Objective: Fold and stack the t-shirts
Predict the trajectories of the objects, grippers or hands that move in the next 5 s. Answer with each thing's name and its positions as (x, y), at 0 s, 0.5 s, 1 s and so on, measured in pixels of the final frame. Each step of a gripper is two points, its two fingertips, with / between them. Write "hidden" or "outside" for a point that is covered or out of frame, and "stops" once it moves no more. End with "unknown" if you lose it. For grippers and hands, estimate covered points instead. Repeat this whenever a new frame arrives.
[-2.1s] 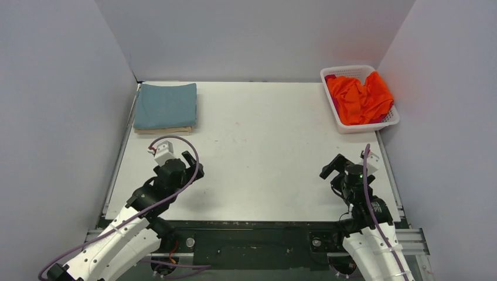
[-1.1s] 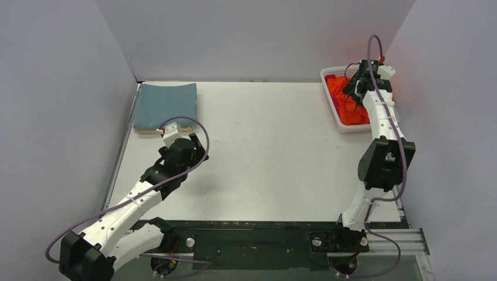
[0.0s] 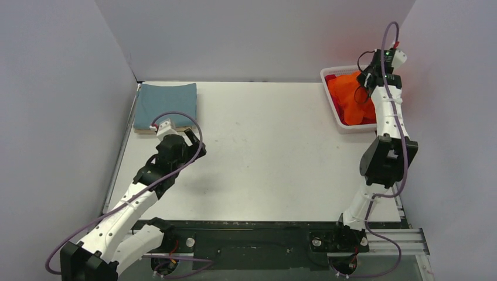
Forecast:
orange t-shirt: (358, 97) (348, 64) (264, 71) (260, 156) (260, 156) (260, 156) (259, 157) (252, 160) (243, 165) stops
robot's left gripper: (185, 153)/(203, 143) (182, 154)/(199, 143) (175, 165)/(192, 153) (171, 174)/(188, 161) (194, 168)/(211, 158) (210, 156)/(227, 150) (225, 149)/(225, 149) (202, 163)/(202, 163) (198, 179)/(198, 179) stops
robot's right gripper: (364, 75)/(364, 75) (372, 16)/(372, 16) (288, 24)/(288, 24) (308, 146)/(327, 151) (310, 151)/(331, 158) (308, 165)/(327, 173) (304, 164)/(323, 172) (292, 147)/(311, 151) (228, 123)/(244, 119) (206, 136)/(221, 129) (223, 134)/(223, 134)

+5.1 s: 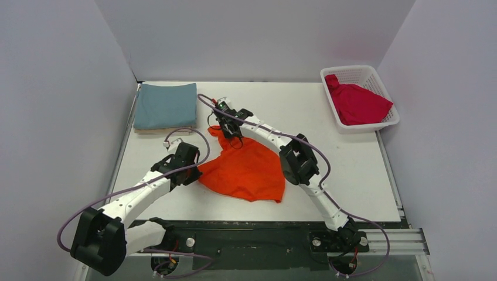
orange t-shirt: (245, 166) (249, 125) (253, 130) (258, 167) (252, 170) (248, 171) stops
robot's left gripper: (197, 176)/(197, 176) (176, 128)/(176, 128) (130, 98)/(130, 98) (152, 76)/(152, 76) (168, 128)/(185, 118) (184, 142)/(202, 132) (202, 172)/(220, 166) (203, 167)/(221, 161) (201, 167)/(220, 161) (197, 173)/(216, 165) (196, 179)/(215, 172)
robot's right gripper: (228, 128)/(228, 128) (312, 71)/(312, 71) (353, 82)/(353, 82) (355, 100)/(355, 100) (311, 126)/(331, 135) (298, 143)/(317, 151) (310, 169)/(328, 177) (317, 182)/(317, 182) (295, 159)/(296, 159) (270, 148)/(283, 150) (299, 175)/(309, 179)

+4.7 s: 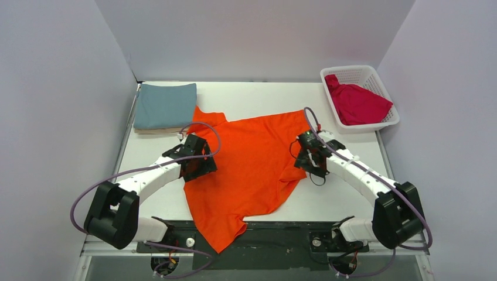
orange t-shirt: (244, 170) (244, 170) (246, 170) (250, 171) (253, 172) (253, 172) (257, 154) (257, 139) stops
robot's left gripper: (196, 177)/(215, 170) (197, 179)/(215, 172) (197, 179)/(215, 171) (197, 178)/(215, 171) (199, 158)/(218, 150) (199, 153)/(217, 146) (210, 127)/(227, 121) (210, 115)/(226, 111) (199, 145)/(219, 139) (199, 200)/(214, 193) (213, 196)/(213, 196)
robot's right gripper: (301, 166)/(313, 171) (298, 173)/(303, 176) (313, 177)/(313, 177) (333, 198)/(337, 200) (314, 156)/(332, 164) (294, 152)/(311, 158) (302, 141)/(317, 149) (301, 124)/(316, 132) (313, 146)/(331, 156) (322, 177)/(338, 188) (325, 178)/(337, 188)

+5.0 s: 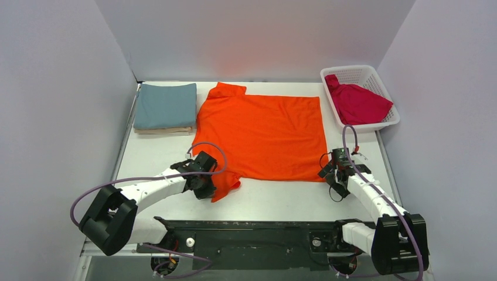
orange t-shirt: (257, 139) (256, 140) (256, 155) (260, 151) (261, 144) (261, 140) (261, 138) (261, 138) (261, 139) (259, 157) (260, 176)
robot's left gripper: (213, 196)/(213, 196) (209, 200)/(209, 200) (205, 215)/(205, 215) (220, 174)/(220, 174) (212, 143)/(212, 143) (213, 136)/(213, 136) (212, 127)/(217, 125) (200, 136)/(217, 129) (202, 164)/(218, 156) (197, 188)/(215, 179) (188, 212)/(208, 202)
robot's right gripper: (325, 178)/(337, 188) (326, 178)/(326, 178) (328, 196)/(328, 196) (326, 184)/(326, 184) (325, 164)/(325, 164) (327, 159)/(327, 159) (328, 152)/(331, 154) (320, 146)/(333, 156) (308, 161)/(321, 169) (311, 177)/(324, 186) (315, 200)/(328, 210)

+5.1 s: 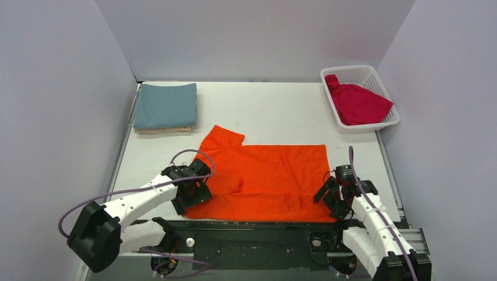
orange t-shirt: (260, 180) (260, 180) (260, 180) (260, 180) (260, 181) (260, 181) (260, 181) (260, 182) (261, 187) (261, 193) (261, 193)
robot's left gripper: (187, 212)/(207, 202) (193, 172)/(214, 163) (204, 123)/(223, 118) (209, 127)/(221, 125) (214, 129)/(215, 129) (216, 133)/(216, 133) (218, 129)/(218, 129) (217, 135)/(217, 135) (211, 154)/(211, 154) (204, 169)/(204, 169) (204, 174)/(204, 174)
robot's right gripper: (315, 202)/(328, 212) (325, 166)/(343, 179) (320, 141)/(339, 152) (322, 139)/(340, 149) (321, 139)/(337, 147) (317, 142)/(326, 147) (321, 145)/(323, 146) (322, 146)/(322, 146) (325, 158)/(325, 158) (326, 164)/(326, 164) (326, 165)/(326, 165)

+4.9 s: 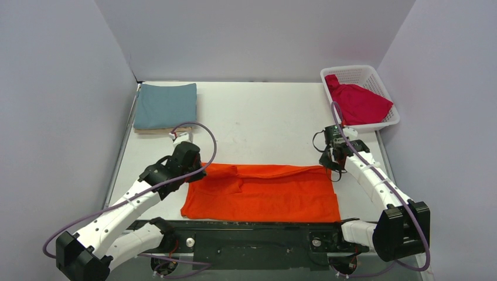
orange t-shirt: (261, 193) (261, 194) (261, 194) (261, 187) (268, 168) (269, 159) stops
robot's left gripper: (204, 170)/(204, 170) (194, 200)/(203, 196) (199, 191)/(218, 183) (209, 178)/(226, 169) (238, 123)/(253, 116) (268, 108)/(279, 98) (269, 104)/(280, 95) (261, 81)/(277, 75) (227, 188)/(246, 185) (236, 209)/(248, 207) (246, 210)/(246, 210)
robot's right gripper: (326, 164)/(326, 164) (326, 180)/(331, 182) (309, 169)/(327, 178) (290, 172)/(308, 179) (283, 185)/(301, 188) (259, 208)/(275, 205) (252, 202)/(269, 200) (271, 184)/(290, 184) (285, 199)/(304, 205) (287, 207)/(292, 209) (289, 210)/(289, 210)

